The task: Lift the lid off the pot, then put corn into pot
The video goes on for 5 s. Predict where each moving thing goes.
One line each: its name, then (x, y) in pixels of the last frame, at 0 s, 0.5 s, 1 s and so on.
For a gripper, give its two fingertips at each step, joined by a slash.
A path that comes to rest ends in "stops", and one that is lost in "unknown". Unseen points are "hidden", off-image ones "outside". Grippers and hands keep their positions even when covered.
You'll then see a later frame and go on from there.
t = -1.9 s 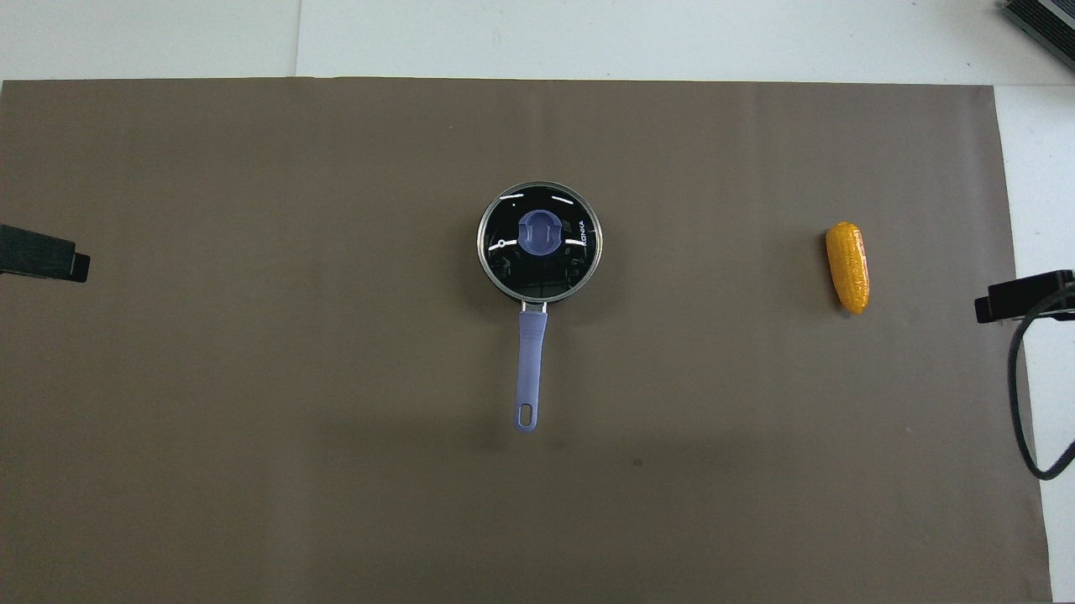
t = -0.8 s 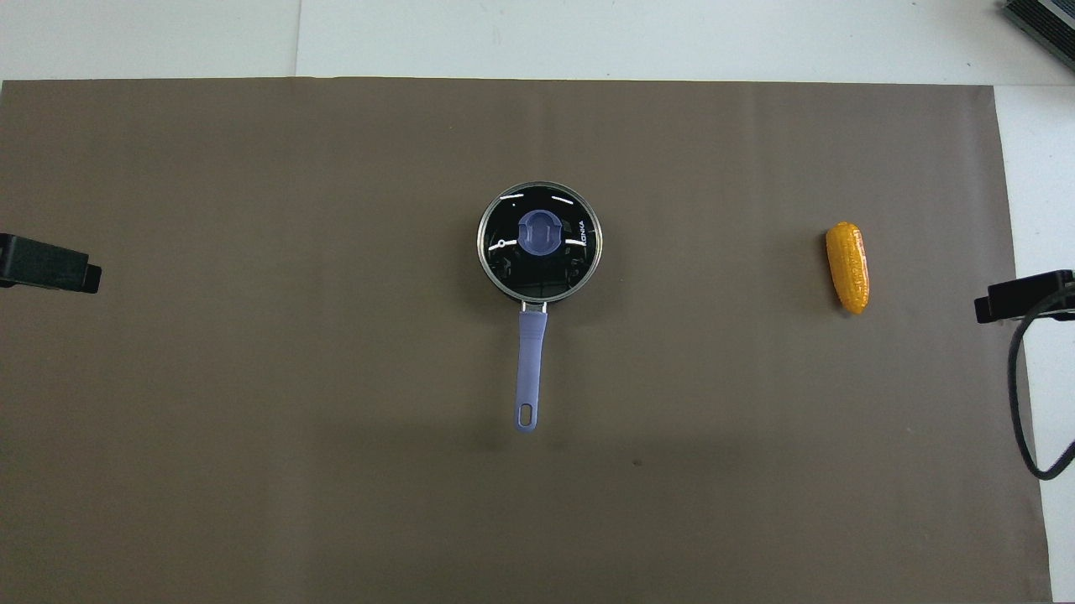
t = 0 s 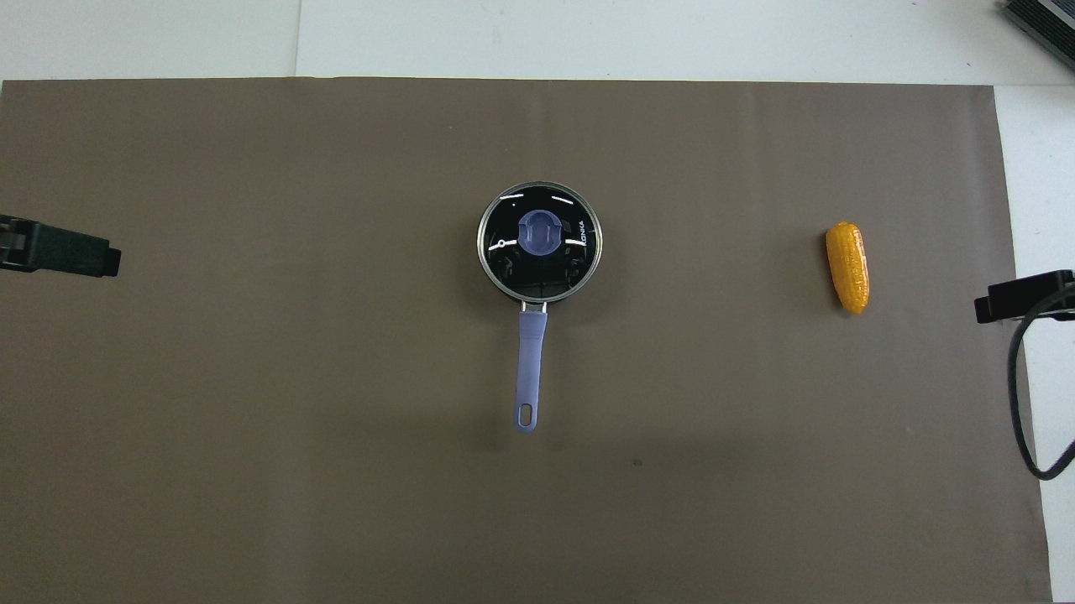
glass lid with blue knob: (539, 242) (539, 242) (539, 242) (539, 242) (539, 242) (539, 242) (539, 242) (539, 242) (539, 242) (540, 223) (496, 207)
yellow corn cob: (848, 267) (848, 267) (848, 267) (848, 267) (848, 267) (848, 267) (848, 267) (859, 260) (883, 248) (893, 244) (851, 246)
robot's left gripper: (106, 260)/outside (254, 240)/(157, 219) (408, 238)/(322, 220) (510, 239)/(435, 229) (544, 230)/(474, 224) (571, 235)/(505, 233) (568, 230)/(503, 227) (570, 232)/(507, 229) (559, 230)/(518, 228) (563, 208)/(520, 207) (518, 195)/(471, 196)
robot's right gripper: outside/(985, 311) outside/(979, 307) (976, 249)/(896, 252) (903, 213)/(838, 214) (882, 227)/(823, 227) (877, 243)/(820, 241) (858, 244)/(820, 243) (861, 236)/(836, 238) (886, 217)/(858, 219) (917, 220)/(887, 222) (855, 214)/(824, 215)

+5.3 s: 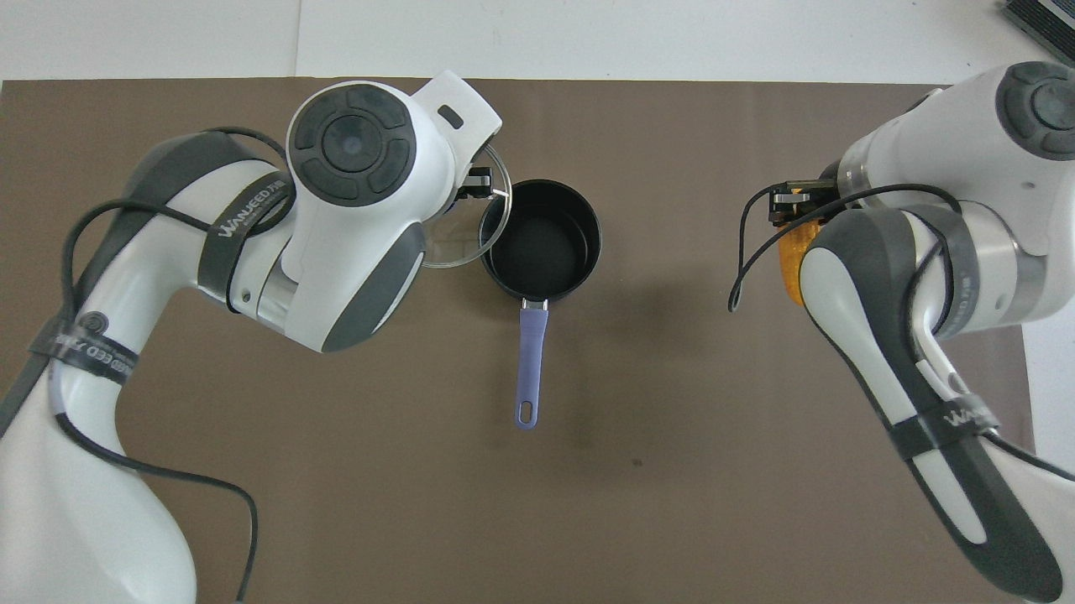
glass lid with blue knob: (447, 203) (335, 211) (268, 218) (237, 226) (230, 236) (232, 244) stops
yellow corn cob: (803, 250) (690, 252) (599, 234) (547, 237) (534, 245) (531, 250) (538, 248) stops
robot's left gripper: (451, 186)/(403, 188) (344, 202)/(300, 201) (269, 211)/(227, 208) (239, 219)/(199, 214) (237, 231)/(198, 226) (238, 236)/(197, 231) (234, 221)/(169, 213) (190, 196)/(109, 182) (119, 245)/(15, 225) (111, 290)/(2, 275) (107, 289)/outside
robot's right gripper: (802, 219)/(771, 218) (702, 233)/(672, 226) (614, 202)/(586, 192) (564, 204)/(538, 194) (559, 208)/(533, 198) (548, 223)/(523, 216) (561, 222)/(521, 212) (579, 213)/(518, 197) (719, 193)/(643, 179) (903, 203)/(813, 197) (1070, 254)/(967, 251)

